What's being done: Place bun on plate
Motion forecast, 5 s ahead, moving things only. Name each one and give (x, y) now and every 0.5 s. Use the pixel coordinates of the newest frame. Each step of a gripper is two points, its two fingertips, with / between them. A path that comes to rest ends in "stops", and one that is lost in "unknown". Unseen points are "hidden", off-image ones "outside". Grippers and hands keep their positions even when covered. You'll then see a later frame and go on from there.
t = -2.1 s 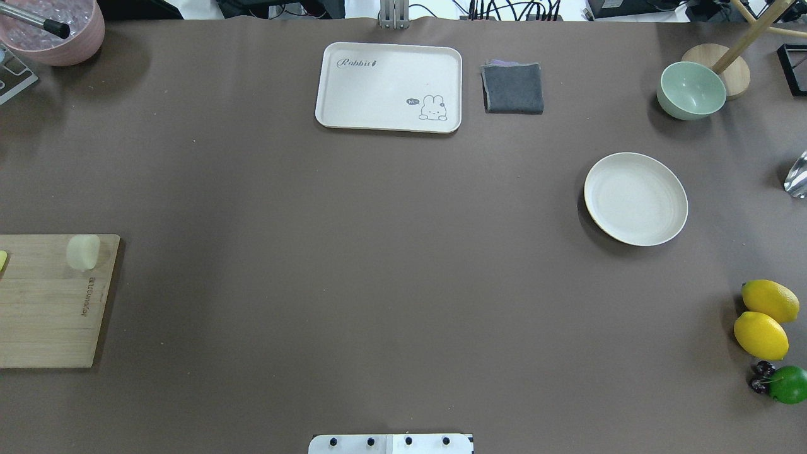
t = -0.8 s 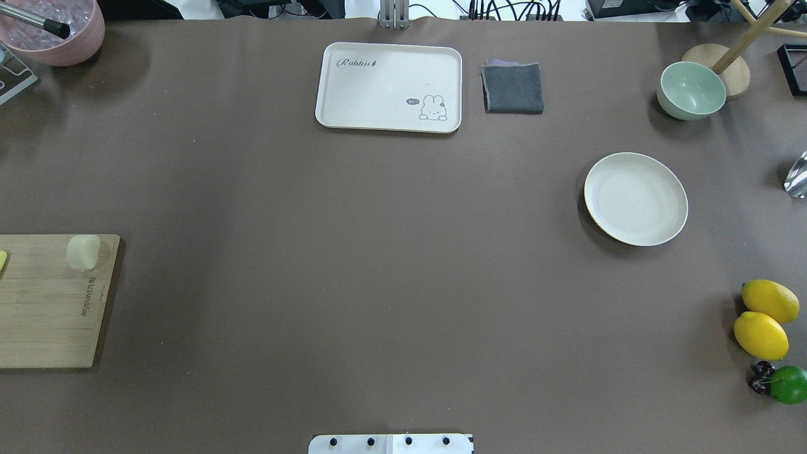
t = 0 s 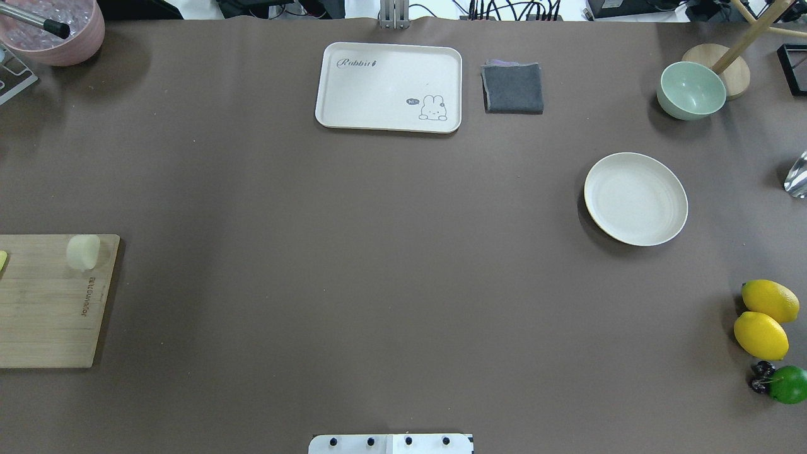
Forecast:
robot's right gripper: outside outside outside outside outside outside (724, 141)/(774, 139) (672, 174)/(717, 169) (679, 194)/(721, 191) (665, 188)/(706, 188) (665, 196)/(703, 196)

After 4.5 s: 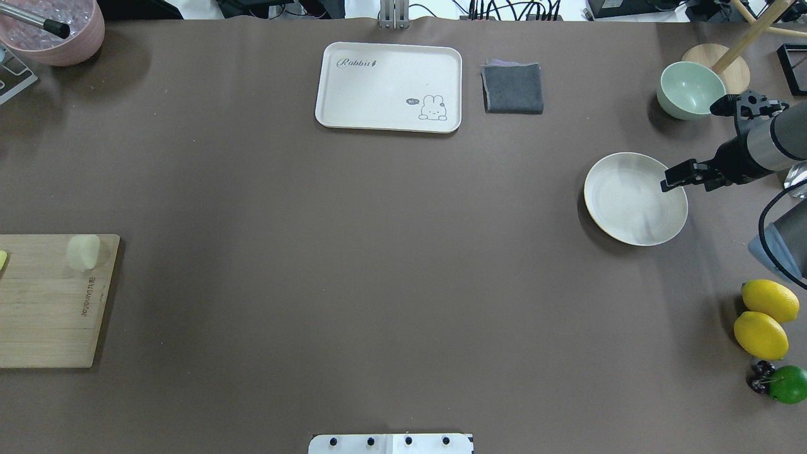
round white plate: (636, 199) (633, 201) (630, 202) (616, 195) (568, 164) (464, 184) (421, 203) (397, 220) (373, 236) stops
robot's left gripper: outside outside outside outside outside outside outside outside outside outside/(33, 180) (50, 230)/(97, 221)
robot's right gripper: (664, 188)/(705, 188) (665, 196)/(703, 196) (670, 203)/(684, 203) (668, 198)/(671, 198) (612, 162)/(614, 163) (516, 174)/(518, 174) (439, 216)/(441, 216) (425, 224)/(427, 224) (416, 224)/(437, 224) (427, 195)/(471, 197) (447, 176)/(490, 179)

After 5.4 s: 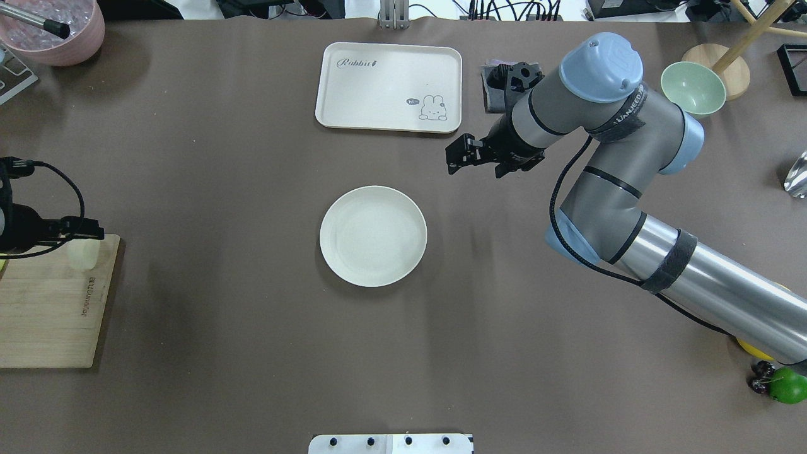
pale steamed bun: (83, 252) (83, 252) (83, 252) (83, 252) (85, 248) (104, 229) (158, 182) (241, 186) (338, 213) (378, 233) (381, 238)
robot's left gripper: (57, 239)/(101, 233) (59, 242)/(96, 238) (63, 243)/(93, 241) (71, 243)/(95, 241) (79, 240)/(92, 239) (86, 223)/(97, 222) (146, 169)/(158, 168) (258, 172)/(270, 169) (338, 206)/(350, 204) (370, 219)/(381, 218) (371, 232)/(392, 228)
robot's right gripper: (453, 170)/(496, 173) (454, 168)/(497, 171) (455, 166)/(498, 170) (461, 164)/(504, 168) (464, 164)/(508, 168) (473, 163)/(517, 167) (497, 157)/(540, 163) (574, 141)/(616, 143) (679, 136)/(721, 140) (708, 146)/(751, 151) (710, 146)/(753, 151)

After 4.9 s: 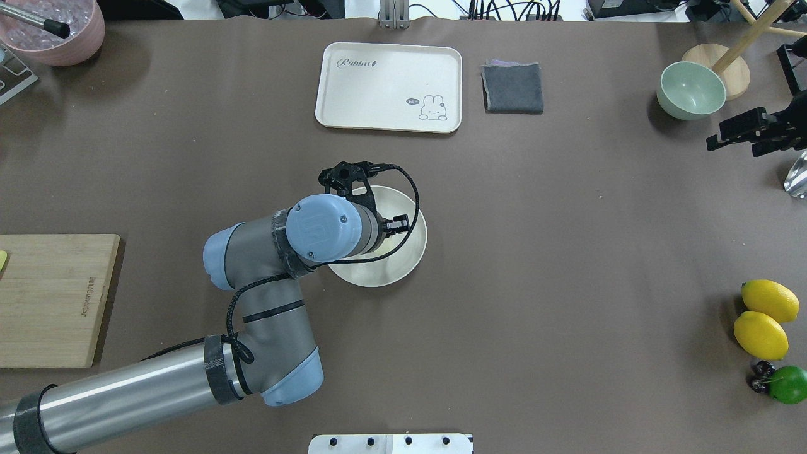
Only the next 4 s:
robot's left gripper: (373, 231)/(389, 228) (346, 230)/(393, 222) (278, 147)/(329, 140) (207, 105)/(259, 102) (108, 82)/(164, 83) outside/(15, 69) outside outside outside
robot's right gripper: (710, 146)/(753, 151) (710, 146)/(753, 151) (726, 165)/(770, 171) (764, 199)/outside outside outside outside stops

